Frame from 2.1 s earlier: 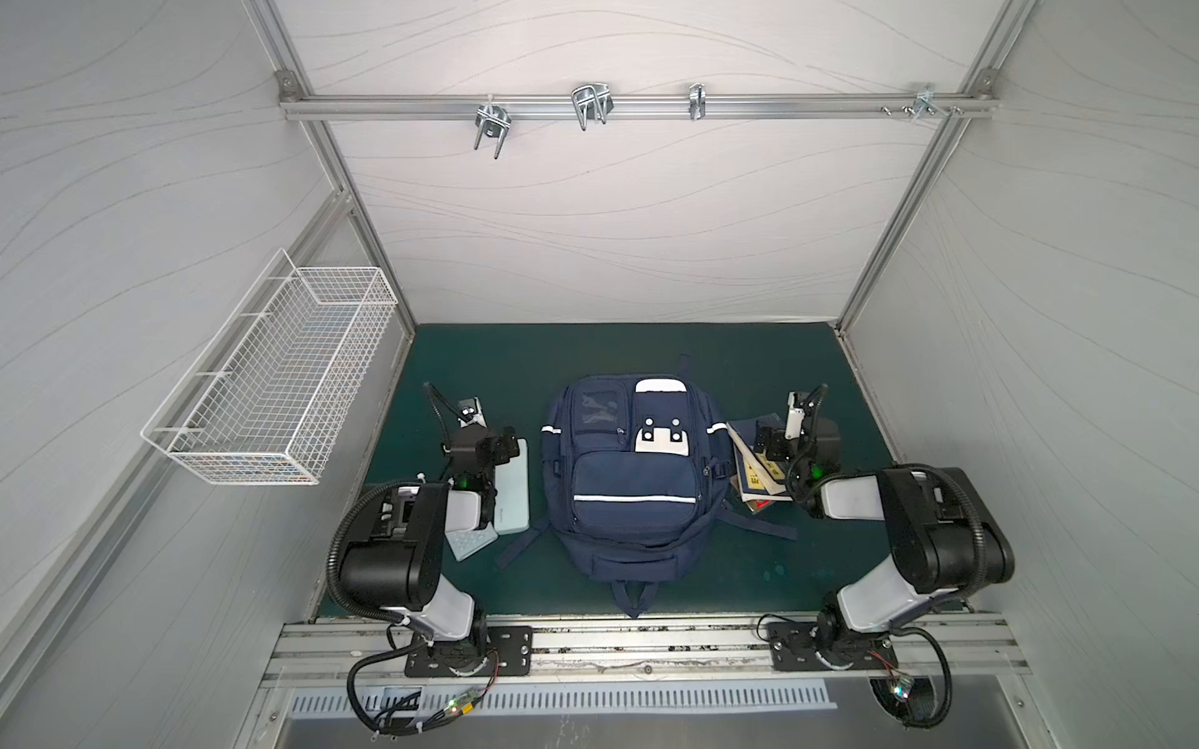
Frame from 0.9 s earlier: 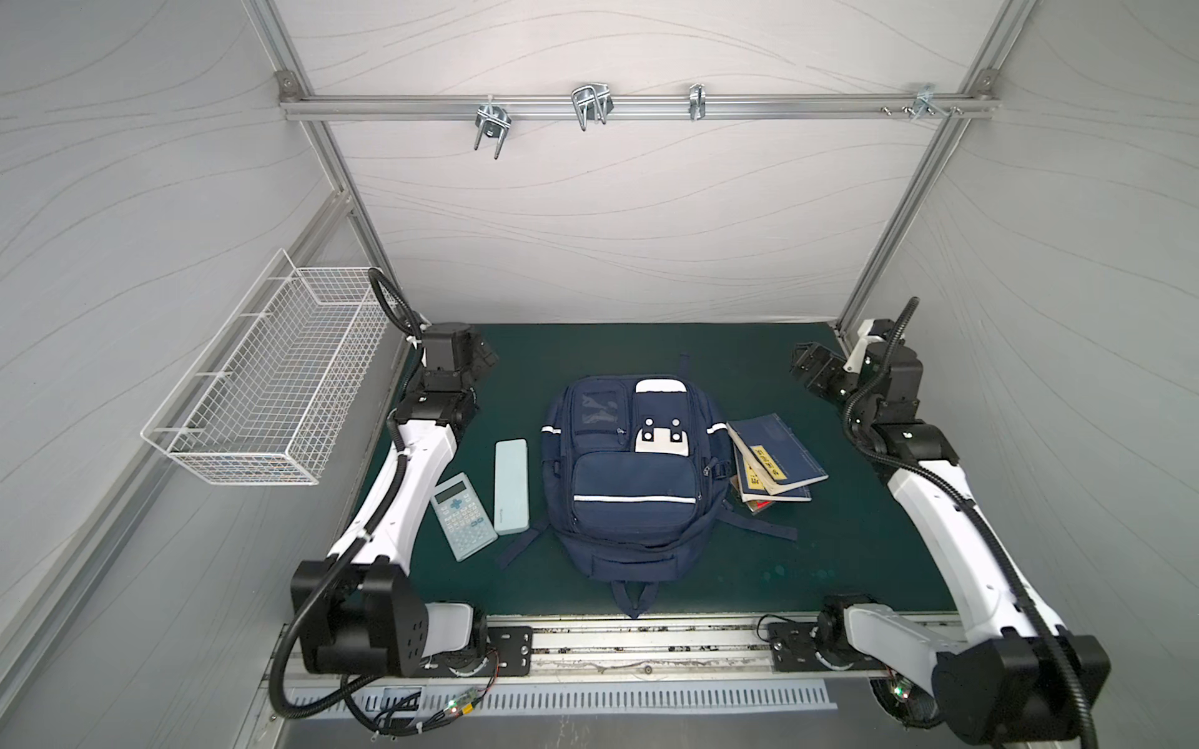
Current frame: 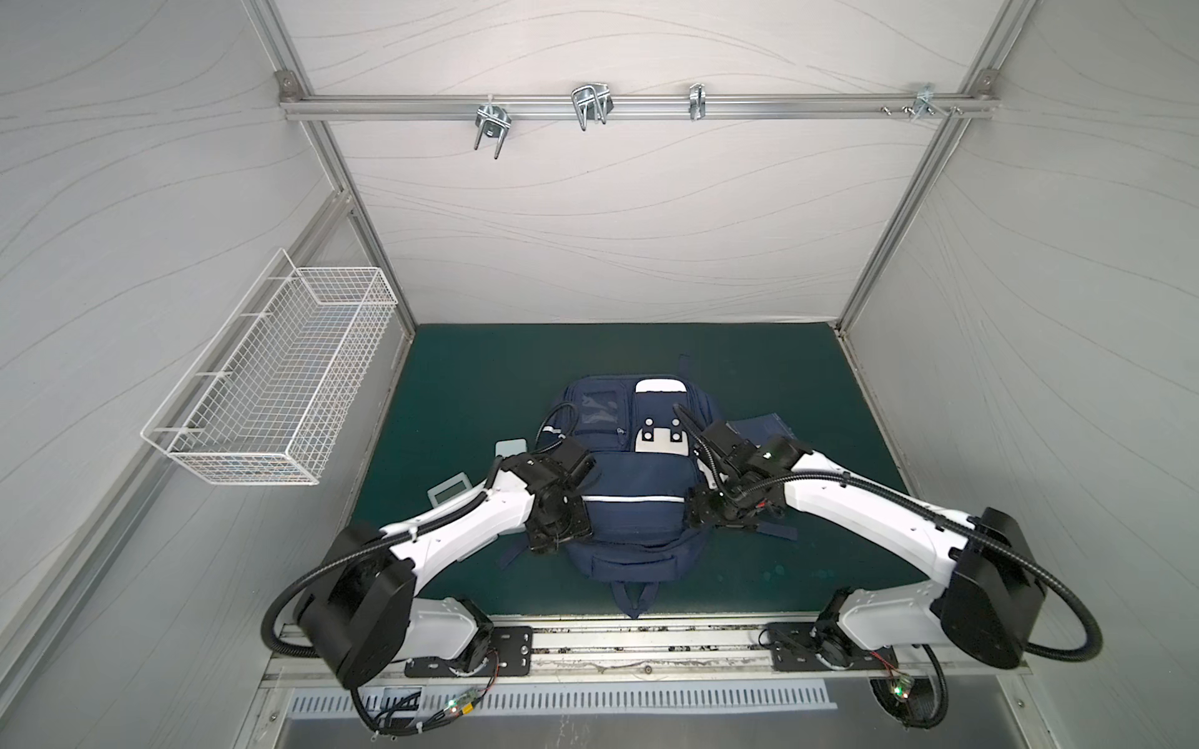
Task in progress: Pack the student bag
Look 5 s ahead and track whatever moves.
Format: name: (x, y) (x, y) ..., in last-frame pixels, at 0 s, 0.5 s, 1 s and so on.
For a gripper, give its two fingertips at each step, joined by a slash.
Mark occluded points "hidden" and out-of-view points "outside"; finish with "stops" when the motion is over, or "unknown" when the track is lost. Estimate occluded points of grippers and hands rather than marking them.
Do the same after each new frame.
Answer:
navy blue backpack: (635, 479) (640, 452) (644, 438) (644, 436) (644, 425) (644, 422) (641, 418) (636, 414) (636, 415) (636, 420) (636, 428)
left gripper: (555, 549)/(540, 551) (568, 491)/(556, 495) (573, 497)/(557, 506) (584, 487)/(573, 492) (579, 457)/(572, 463) (577, 447)/(570, 452) (575, 433)/(568, 438) (573, 426)/(566, 431) (573, 428)/(566, 433) (568, 434)/(561, 441) (559, 443)/(553, 451)
right gripper: (688, 502)/(691, 519) (707, 475)/(710, 486) (709, 470)/(713, 481) (710, 483)/(715, 492) (700, 472)/(702, 481) (692, 464)/(694, 473) (690, 458)/(692, 467) (691, 452)/(693, 461) (695, 453)/(697, 462) (684, 465)/(687, 474) (662, 484)/(666, 492)

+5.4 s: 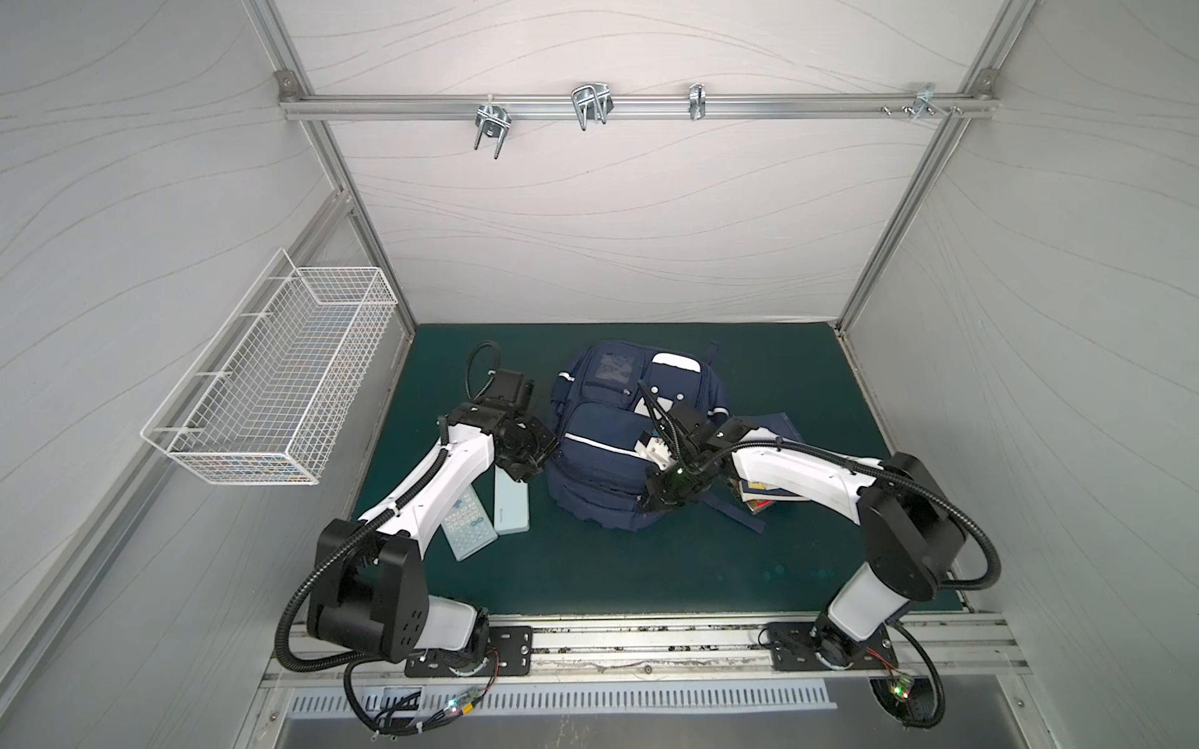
navy blue backpack: (635, 434) (635, 437) (635, 440) (637, 442) (639, 442) (633, 446) (629, 449) (629, 454) stops
left gripper: (553, 449)/(547, 459) (553, 455)/(548, 463) (553, 460)/(548, 468) (553, 459)/(549, 466) (556, 455)/(553, 463) (553, 461)/(549, 468) (555, 472)/(551, 479) (557, 478)/(553, 485) (558, 470)/(554, 477) (570, 456)/(562, 471) (590, 482)/(581, 497)
right gripper: (644, 500)/(650, 507) (628, 501)/(634, 508) (612, 503)/(618, 509) (605, 502)/(611, 507) (611, 502)/(616, 507) (564, 491)/(570, 496) (586, 494)/(592, 500) (569, 504)/(577, 511) (614, 478)/(622, 490) (695, 468)/(704, 483) (696, 477)/(703, 489)

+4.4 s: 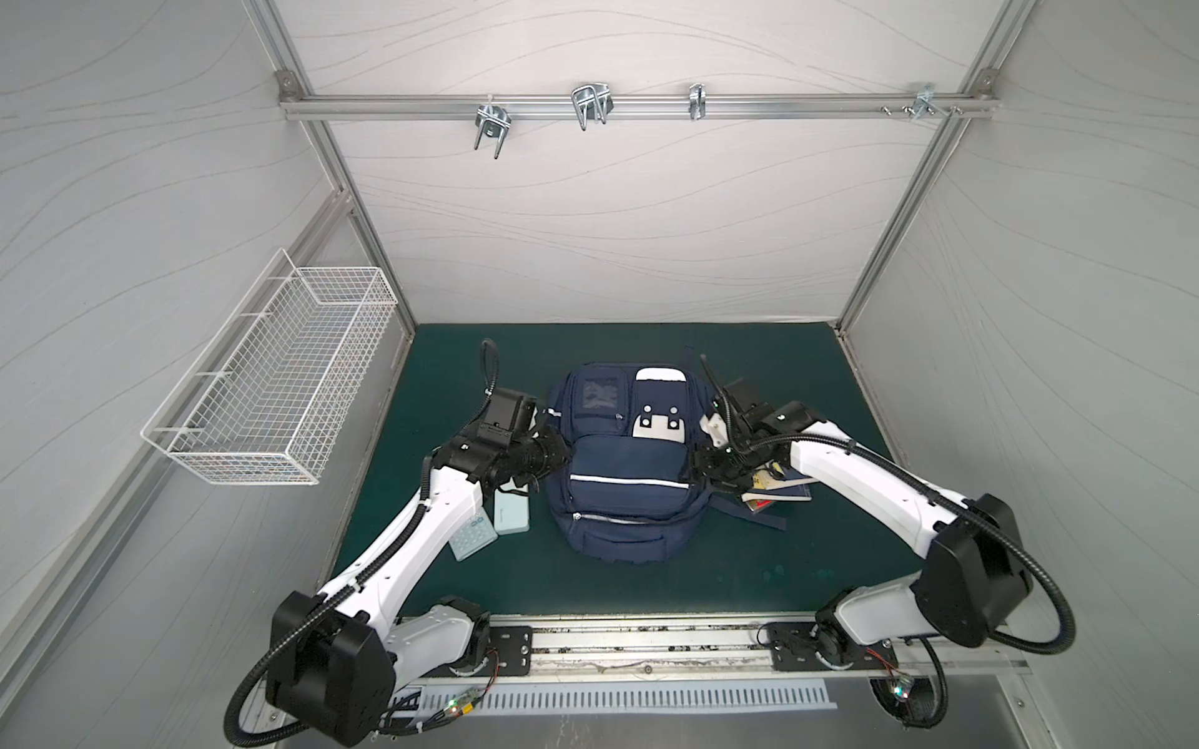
navy blue backpack: (629, 463) (630, 463) (631, 463) (620, 447) (618, 439) (621, 444) stops
blue book with yellow label: (776, 453) (776, 453) (776, 453) (776, 453) (776, 453) (776, 453) (776, 453) (776, 453) (776, 453) (780, 449) (765, 419)
left gripper: (566, 451)/(558, 466) (586, 477)/(577, 492) (607, 502)/(596, 517) (630, 496)/(621, 512) (632, 482)/(623, 498) (639, 460)/(631, 475) (652, 449)/(644, 465) (658, 449)/(650, 464) (658, 448)/(650, 464) (658, 446)/(650, 463) (650, 431)/(644, 446)
right gripper: (695, 466)/(704, 481) (696, 476)/(703, 488) (697, 485)/(702, 494) (680, 451)/(684, 458) (672, 432)/(676, 439) (704, 415)/(710, 430) (788, 428)/(801, 455) (822, 446)/(840, 480) (811, 457)/(822, 484) (814, 453)/(820, 467) (801, 421)/(807, 431)

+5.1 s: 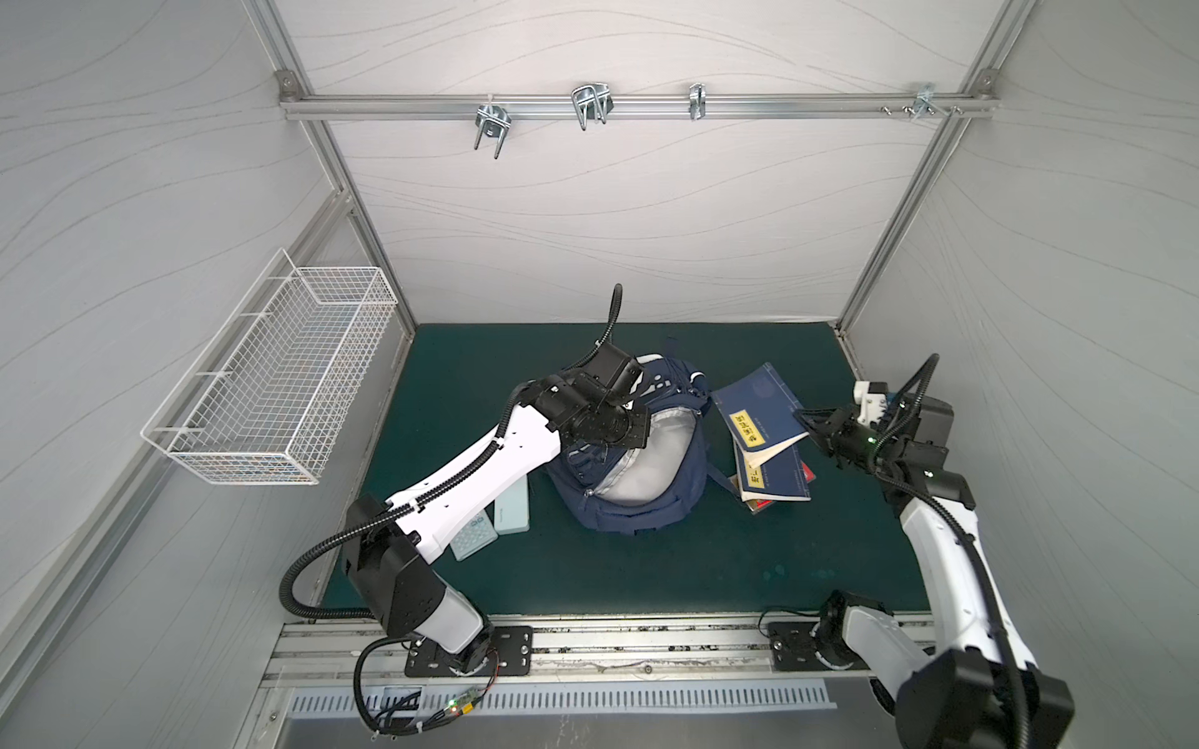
navy blue backpack: (628, 444) (623, 440) (621, 440) (626, 448) (622, 458) (615, 465) stops
blue book with yellow label: (761, 412) (722, 451) (683, 476) (660, 460) (645, 462) (650, 472) stops
blue book with yellow label: (770, 463) (770, 463) (770, 463) (770, 463) (770, 463) (770, 463) (770, 463) (770, 463) (769, 460) (772, 461) (752, 424)
left gripper: (648, 427)/(643, 442) (647, 421)/(641, 436) (648, 417)/(642, 433) (658, 416)/(650, 433) (656, 432)/(649, 447) (651, 452)/(644, 467) (650, 458)/(643, 475) (650, 460)/(643, 477) (650, 461)/(643, 477) (650, 461)/(643, 477) (644, 454)/(637, 469)
right gripper: (798, 414)/(804, 423) (763, 444)/(767, 453) (721, 458)/(725, 465) (693, 434)/(697, 443) (678, 428)/(684, 442) (725, 435)/(739, 457) (789, 465)/(802, 488) (790, 482)/(797, 504) (791, 481)/(796, 496) (794, 477)/(800, 487) (779, 438)/(784, 447)

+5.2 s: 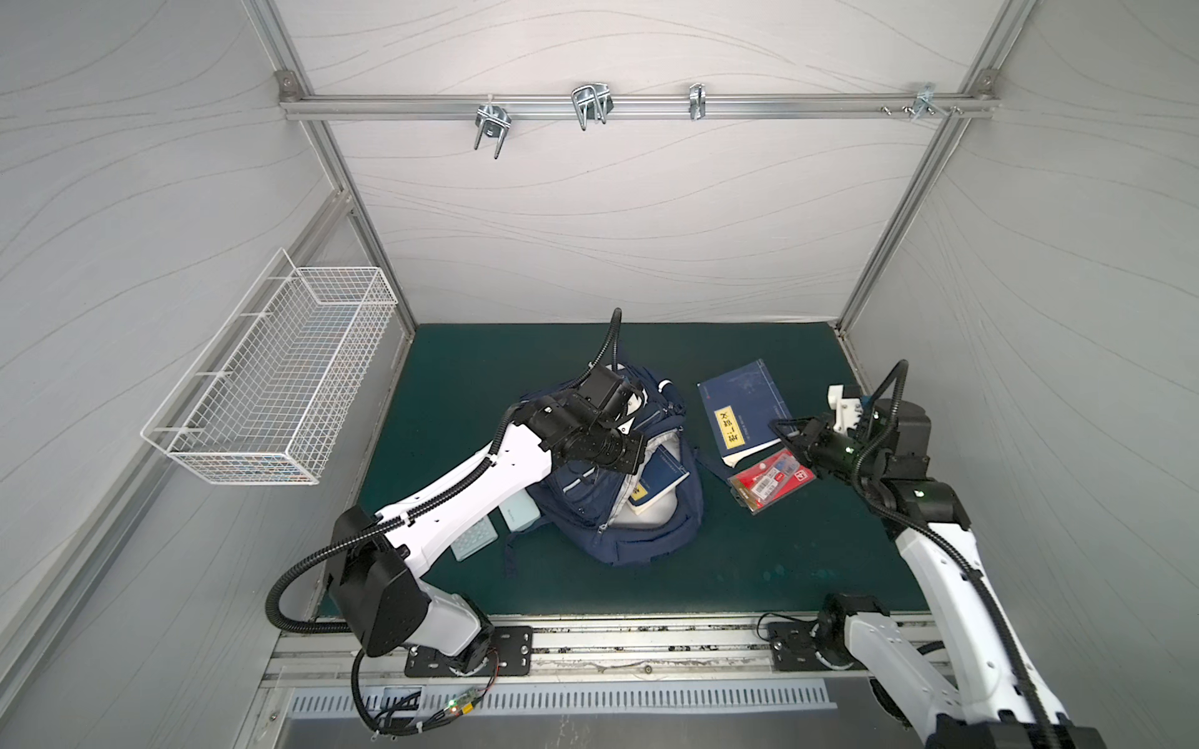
navy blue backpack: (609, 464) (592, 449) (596, 454) (601, 461) (603, 463) (603, 463) (596, 469) (588, 462) (583, 453) stops
blue book with yellow label: (644, 470) (626, 453) (627, 457) hidden hidden hidden hidden hidden hidden hidden hidden
blue book with yellow label: (746, 412) (708, 453) (663, 478) (645, 467) (631, 468) (619, 463) hidden hidden hidden hidden hidden
left gripper: (643, 451)/(635, 466) (624, 433)/(616, 448) (628, 437)/(620, 452) (631, 441)/(624, 456) (633, 442)/(626, 457) (633, 442)/(626, 457) (647, 444)/(640, 459) (595, 493)/(584, 510) (538, 548)/(525, 564) (537, 546)/(526, 559) (536, 539)/(527, 549)
right gripper: (774, 425)/(779, 434) (744, 455)/(747, 464) (694, 467)/(698, 475) (666, 448)/(670, 459) (649, 450)/(653, 461) (636, 455)/(642, 466) (674, 448)/(679, 465) (626, 484)/(629, 502) (554, 521)/(554, 537) (541, 524)/(542, 537) (538, 522)/(540, 532)

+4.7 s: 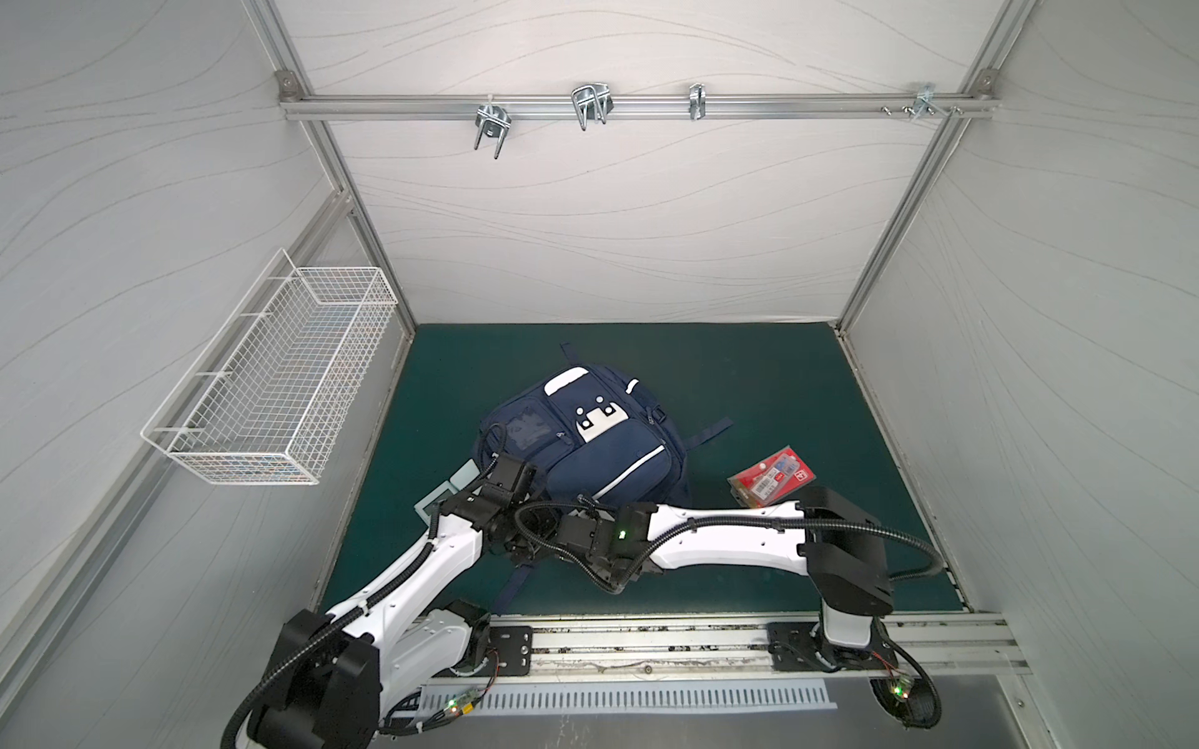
navy blue backpack: (583, 453) (587, 450) (590, 449) (598, 446) (613, 438) stops
left gripper: (536, 547)/(526, 558) (536, 533)/(528, 541) (548, 525)/(540, 533) (564, 506)/(557, 515) (565, 475)/(557, 484) (558, 462)/(546, 483) (574, 486)/(560, 508) (581, 492)/(568, 509) (577, 492)/(564, 506) (568, 490)/(556, 504) (558, 489)/(547, 502)
right gripper: (538, 526)/(540, 537) (539, 518)/(541, 528) (549, 509)/(550, 519) (615, 500)/(620, 509) (654, 500)/(660, 509) (632, 504)/(638, 514) (617, 504)/(622, 513) (614, 505)/(620, 514) (632, 497)/(637, 506) (662, 482)/(666, 491) (691, 467)/(695, 477)

